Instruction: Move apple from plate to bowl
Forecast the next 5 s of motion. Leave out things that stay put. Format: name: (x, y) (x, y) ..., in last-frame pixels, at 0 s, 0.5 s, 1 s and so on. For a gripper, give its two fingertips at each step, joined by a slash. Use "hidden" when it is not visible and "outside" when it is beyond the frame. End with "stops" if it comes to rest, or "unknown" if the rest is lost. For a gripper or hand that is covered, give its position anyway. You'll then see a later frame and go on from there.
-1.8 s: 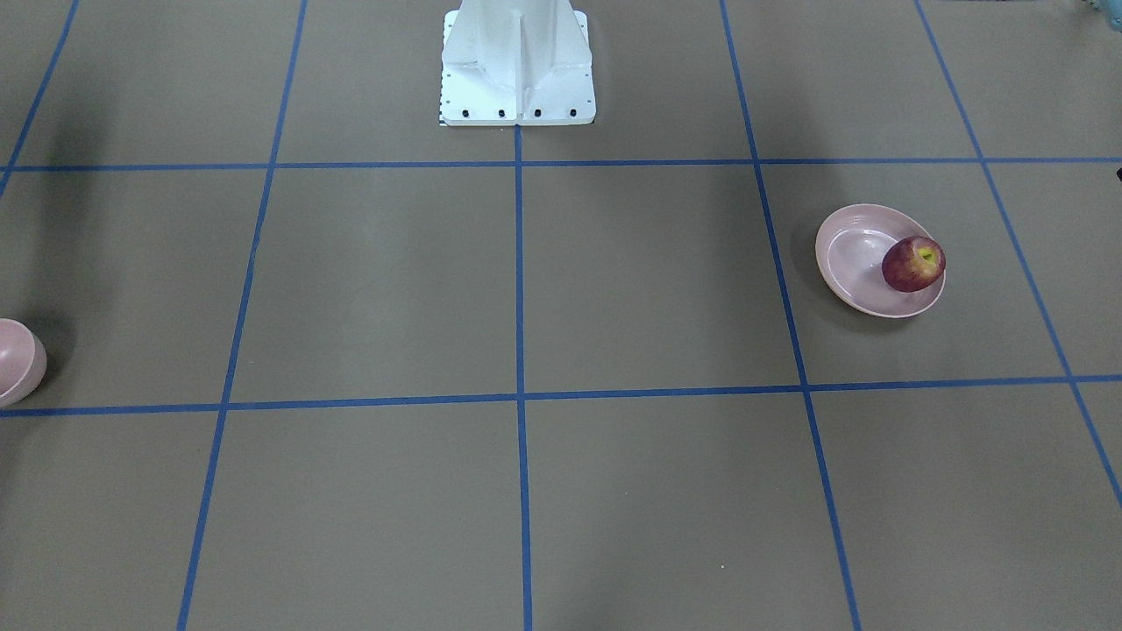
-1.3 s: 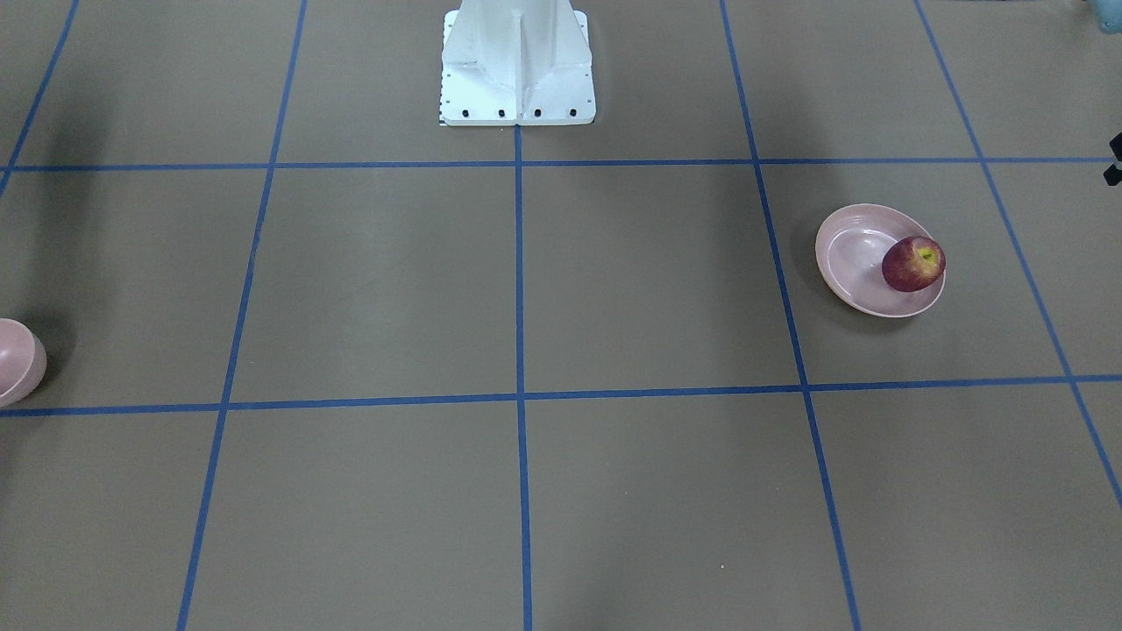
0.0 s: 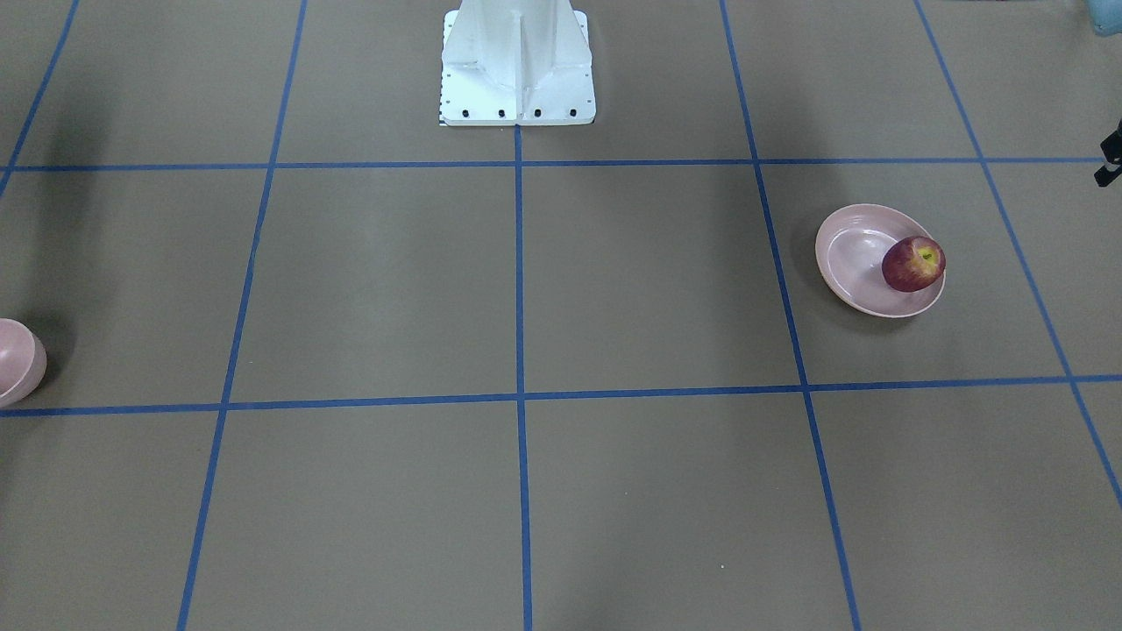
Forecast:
small pink bowl: (0, 363) (0, 363) (0, 363) (0, 363) (0, 363) (0, 363) (25, 361) (102, 355) (185, 349) (378, 346) (508, 346)
robot's right gripper: outside outside outside outside outside outside outside outside (152, 349)/(149, 349) (415, 321)/(412, 320) (468, 333)/(465, 332)

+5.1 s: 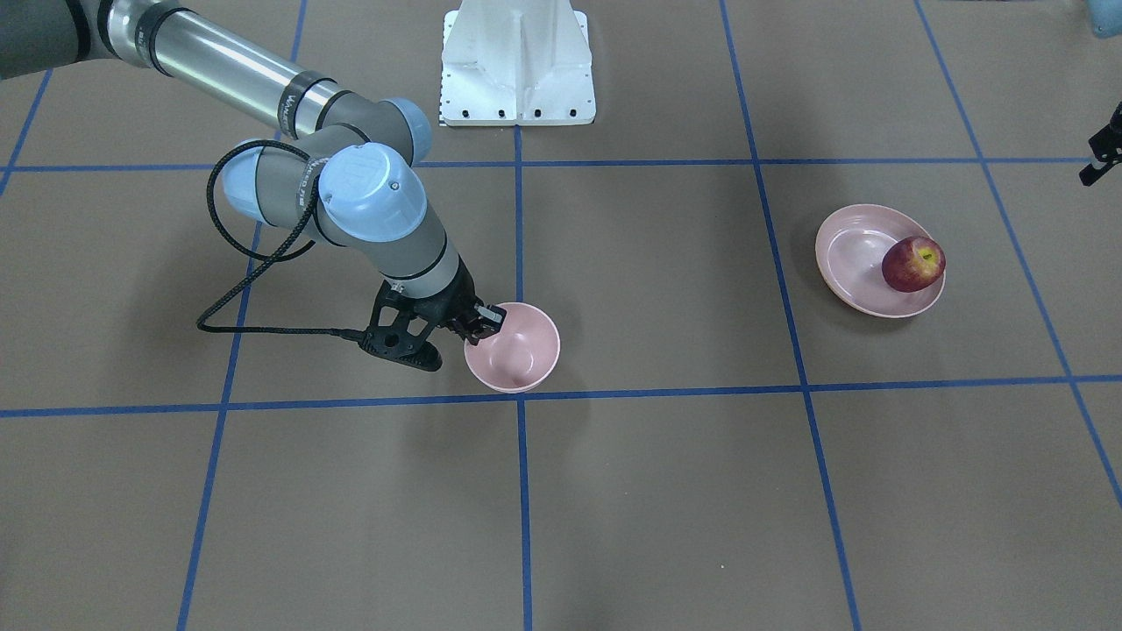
red apple: (913, 265) (913, 265) (913, 265) (913, 265) (913, 265) (912, 263) (908, 259) (904, 256) (812, 268) (666, 291) (573, 305)
robot's left gripper: outside/(1080, 172) outside/(1080, 171) (1120, 186)/(1057, 181) (980, 220)/(920, 218) (951, 237)/(891, 233) (944, 250)/(886, 249) (945, 261)/(889, 261) (930, 259)/(883, 258) (883, 233)/(837, 231) (721, 249)/(668, 254) (572, 315)/(516, 324)
robot's right gripper: (472, 334)/(469, 333) (483, 345)/(469, 342) (480, 343)/(423, 328) (261, 255)/(190, 248) (107, 241)/(31, 243) (88, 248)/(11, 252) (87, 252)/(11, 255) (87, 254)/(11, 257) (89, 253)/(14, 256) (90, 254)/(15, 257) (89, 274)/(16, 279)

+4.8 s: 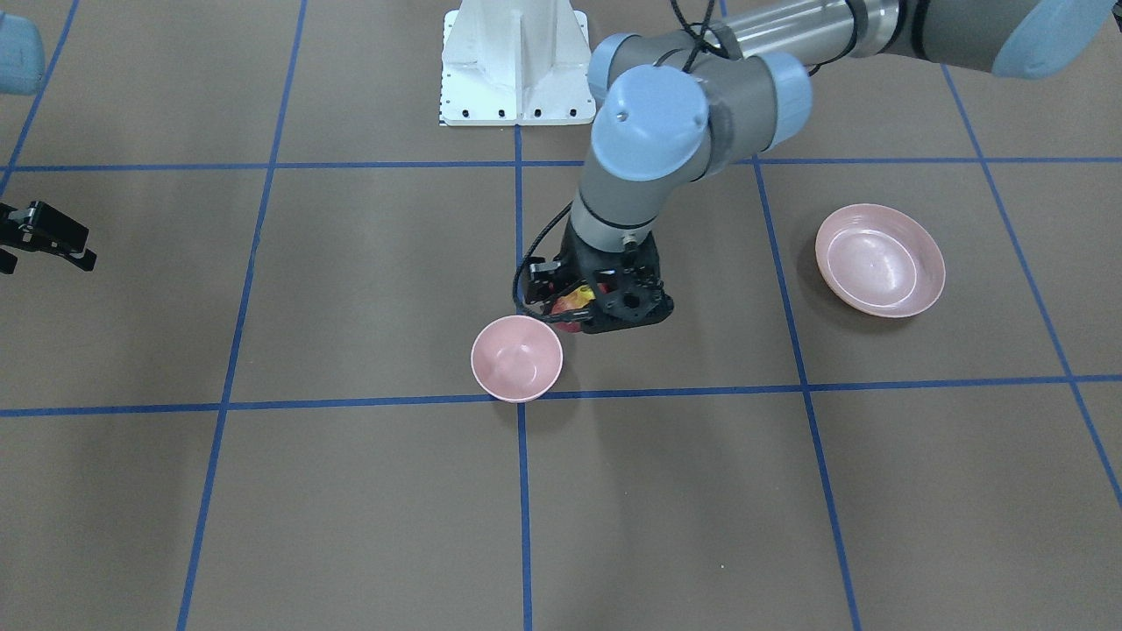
red apple: (573, 305) hidden hidden hidden hidden (512, 356) stops
robot's left gripper: (604, 293)/(548, 301) (544, 334)/(490, 342) (537, 342)/(479, 348) (560, 320)/(494, 326) (751, 227)/(683, 222) (981, 216)/(911, 201) (1050, 220)/(979, 201) stops
robot's right gripper: (89, 263)/(15, 267) (88, 285)/(16, 290) (88, 286)/(17, 291) (88, 287)/(17, 292) (50, 292)/outside outside outside outside outside outside outside

